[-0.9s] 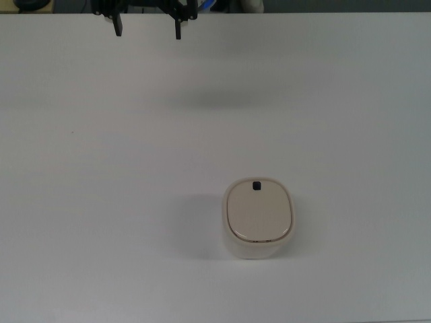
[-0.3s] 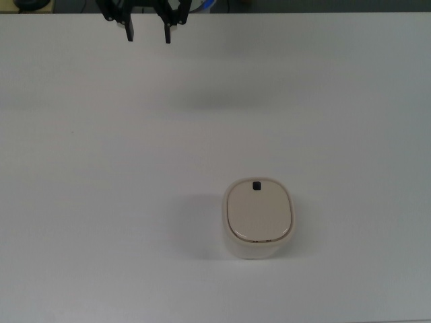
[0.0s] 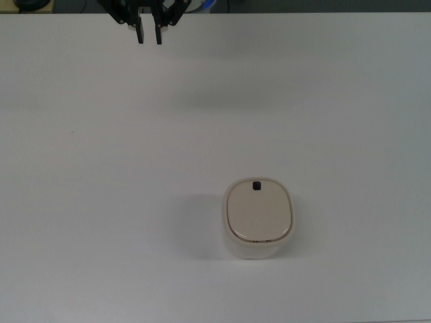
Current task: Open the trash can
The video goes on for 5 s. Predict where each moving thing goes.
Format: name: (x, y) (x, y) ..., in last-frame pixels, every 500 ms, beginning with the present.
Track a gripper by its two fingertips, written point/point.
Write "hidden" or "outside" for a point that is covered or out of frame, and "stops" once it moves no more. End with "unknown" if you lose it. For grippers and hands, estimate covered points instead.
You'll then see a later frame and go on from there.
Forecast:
beige trash can lid: (259, 211) (259, 211) (259, 211) (259, 211) (259, 211) (259, 211) (259, 211) (263, 219) (265, 224) stops
gripper: (143, 39)/(159, 40) (157, 45)/(157, 45) (182, 106)/(182, 106) (214, 153)/(214, 153) (246, 180)/(247, 180) (254, 190)/(254, 190) (254, 192)/(255, 192) (252, 185)/(253, 184) (230, 114)/(231, 114) (188, 43)/(188, 43) (165, 42)/(184, 42)

